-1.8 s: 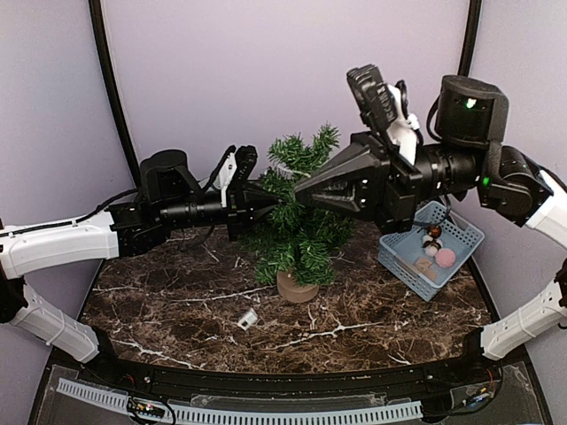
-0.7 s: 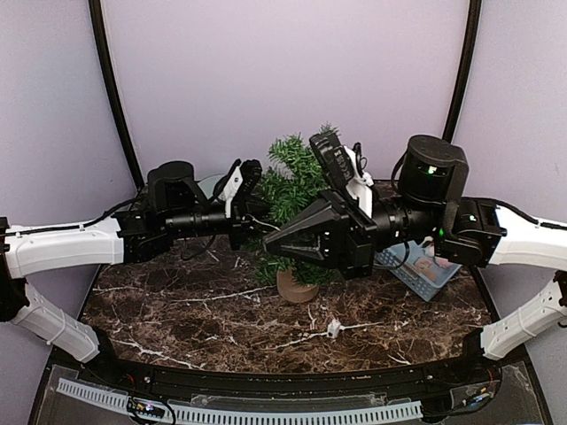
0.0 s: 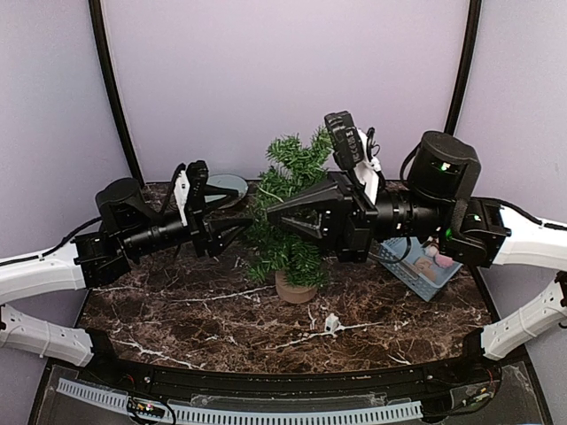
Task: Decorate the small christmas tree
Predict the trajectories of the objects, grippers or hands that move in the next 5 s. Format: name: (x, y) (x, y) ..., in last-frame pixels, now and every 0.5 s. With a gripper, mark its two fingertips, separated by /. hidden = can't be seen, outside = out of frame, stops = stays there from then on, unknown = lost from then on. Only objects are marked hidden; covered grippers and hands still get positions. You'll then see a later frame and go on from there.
wire string lights with battery box: (331, 323) (255, 324) (297, 306) (264, 319) (261, 316) (267, 310) (272, 305) (270, 297) (224, 272) (221, 237) (223, 209)
robot's left gripper: (238, 194)/(251, 221) (244, 265)/(250, 305) (268, 291)/(271, 320) (273, 286)/(276, 302) (275, 290)/(278, 312) (275, 291)/(278, 318) (279, 302)/(280, 316) (276, 297)/(277, 307) (227, 270)/(230, 278) (222, 294)/(225, 300) (216, 268)/(219, 269)
robot's right gripper: (267, 215)/(267, 215) (257, 213)/(257, 213) (248, 214)/(248, 213) (242, 206)/(242, 206) (242, 207)/(242, 206) (242, 207)/(242, 207) (242, 207)/(242, 206) (243, 204)/(243, 204) (248, 220)/(252, 201) (279, 197)/(284, 177) (298, 186)/(306, 170)

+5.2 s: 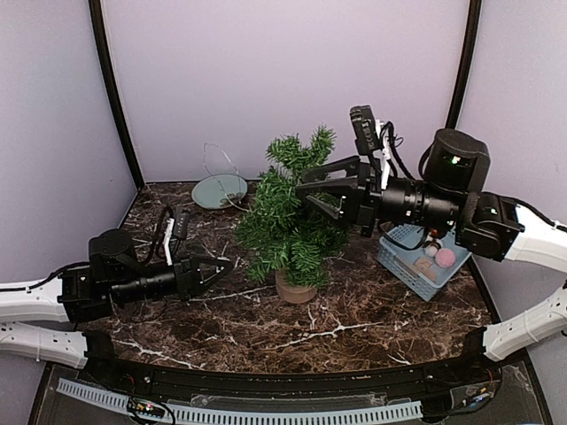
wire string lights with battery box: (223, 199) (229, 232) (237, 239) (239, 239) (241, 240) (244, 242) (261, 247) (270, 227) (271, 204) (265, 172) (259, 159)
robot's left gripper: (229, 265)/(232, 266) (245, 256)/(244, 261) (253, 256)/(253, 263) (254, 256)/(254, 264) (253, 250)/(254, 258) (240, 245)/(243, 273) (172, 205)/(183, 222) (174, 204)/(193, 210) (206, 196)/(213, 200) (213, 192)/(213, 192) (233, 204)/(234, 204)
robot's right gripper: (296, 192)/(303, 176) (248, 250)/(256, 235) (244, 235)/(251, 223) (240, 237)/(244, 231) (239, 236)/(240, 234) (242, 234)/(242, 234) (258, 243)/(258, 242) (272, 217)/(272, 216) (278, 190)/(278, 190) (276, 156)/(277, 155) (289, 120)/(289, 119)

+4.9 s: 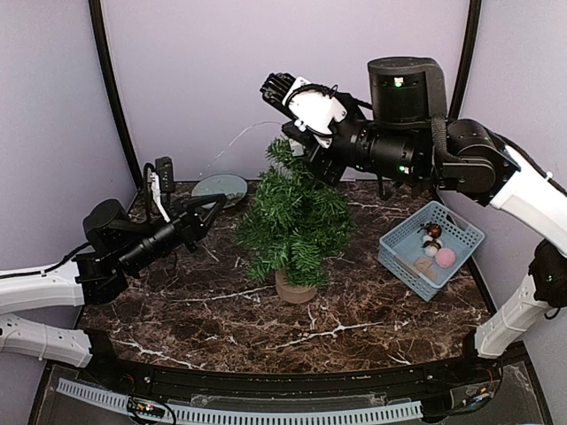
wire string lights with battery box: (262, 159) (251, 159) (273, 159) (276, 159) (262, 166) (270, 152) (283, 144) (279, 147) (277, 149) (277, 155) (282, 168)
robot's left gripper: (225, 198)/(225, 198) (248, 214)/(248, 214) (257, 227)/(257, 228) (257, 225)/(257, 225) (249, 210)/(249, 210) (244, 207)/(245, 207) (242, 203)/(242, 203) (239, 197)/(239, 197) (234, 191)/(234, 191) (232, 192)/(232, 192) (239, 187)/(240, 187)
robot's right gripper: (285, 130)/(285, 129) (291, 111)/(292, 111) (314, 103)/(315, 102) (320, 101)/(321, 100) (307, 91)/(307, 90) (310, 79)/(311, 78) (295, 99)/(295, 98) (296, 96)/(297, 95) (297, 96)/(298, 96) (291, 117)/(291, 117) (313, 135)/(313, 135)

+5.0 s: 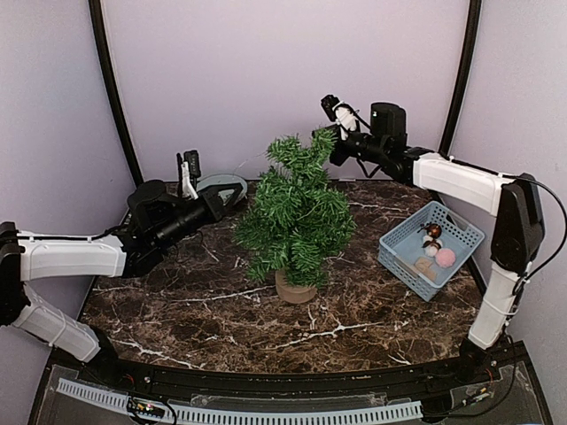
wire string lights with battery box: (282, 168) (327, 173) (347, 193) (355, 209) (360, 213) (355, 222) (353, 212) (353, 230) (349, 230) (338, 227) (336, 236)
robot's left gripper: (239, 187)/(240, 187) (251, 191)/(251, 191) (252, 191)/(254, 191) (253, 190)/(259, 188) (253, 194)/(259, 192) stops
robot's right gripper: (313, 135)/(313, 135) (339, 153)/(339, 153) (350, 179)/(351, 178) (356, 195)/(356, 195) (361, 198)/(361, 198) (351, 210)/(352, 210) (347, 197)/(347, 197) (341, 217)/(342, 217) (338, 218)/(338, 219) (333, 209)/(333, 209) (334, 217)/(336, 219)

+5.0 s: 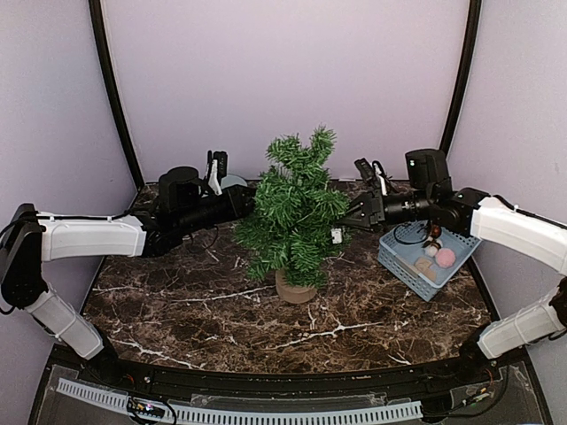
wire string lights with battery box: (337, 236) (330, 239) (330, 239) (330, 239) (330, 239) (330, 239) (328, 238) (319, 232) (310, 230) (304, 219) (302, 212)
small green christmas tree: (296, 218) (296, 218) (296, 218) (296, 218) (296, 218) (296, 218) (293, 218) (283, 219) (277, 214) (271, 205) (269, 199)
robot's left gripper: (255, 196)/(261, 193) (248, 193)/(259, 189) (227, 194)/(240, 189) (211, 210)/(224, 204) (211, 244)/(221, 239) (236, 275)/(246, 272) (251, 274)/(260, 271) (258, 276)/(266, 274) (260, 275)/(264, 273) (255, 259)/(258, 258) (251, 257)/(259, 252)
robot's right gripper: (334, 218)/(336, 220) (340, 216)/(345, 220) (357, 210)/(364, 214) (368, 239)/(376, 244) (347, 272)/(356, 277) (322, 279)/(330, 283) (311, 274)/(318, 278) (303, 271)/(308, 274) (300, 269)/(304, 272) (293, 256)/(297, 259) (298, 243)/(303, 247)

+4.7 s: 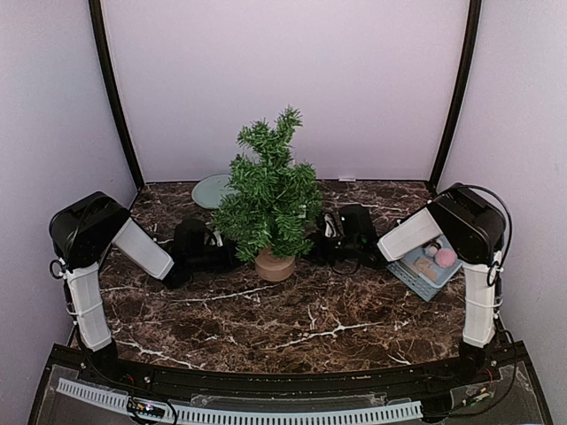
light blue plastic basket: (431, 250) (431, 250) (429, 251) (424, 254) (401, 262) stops
tan burlap bow: (424, 267) (424, 267) (423, 268) (420, 272) (403, 286) (402, 286) (402, 286) (402, 286) hidden (379, 277) (379, 277)
robot's left gripper: (254, 255)/(258, 253) (241, 256)/(252, 250) (209, 240)/(227, 231) (201, 238)/(221, 230) (202, 237)/(223, 230) (204, 234)/(224, 228) (204, 235)/(224, 228) (204, 232)/(224, 225) stops
robot's right gripper: (292, 250)/(296, 253) (313, 230)/(318, 234) (392, 210)/(403, 212) (394, 256)/(402, 256) (367, 276)/(376, 275) (389, 258)/(397, 257) (382, 283)/(390, 282) (380, 263)/(392, 264) (388, 290)/(403, 295) (365, 268)/(376, 276) (383, 258)/(392, 259)

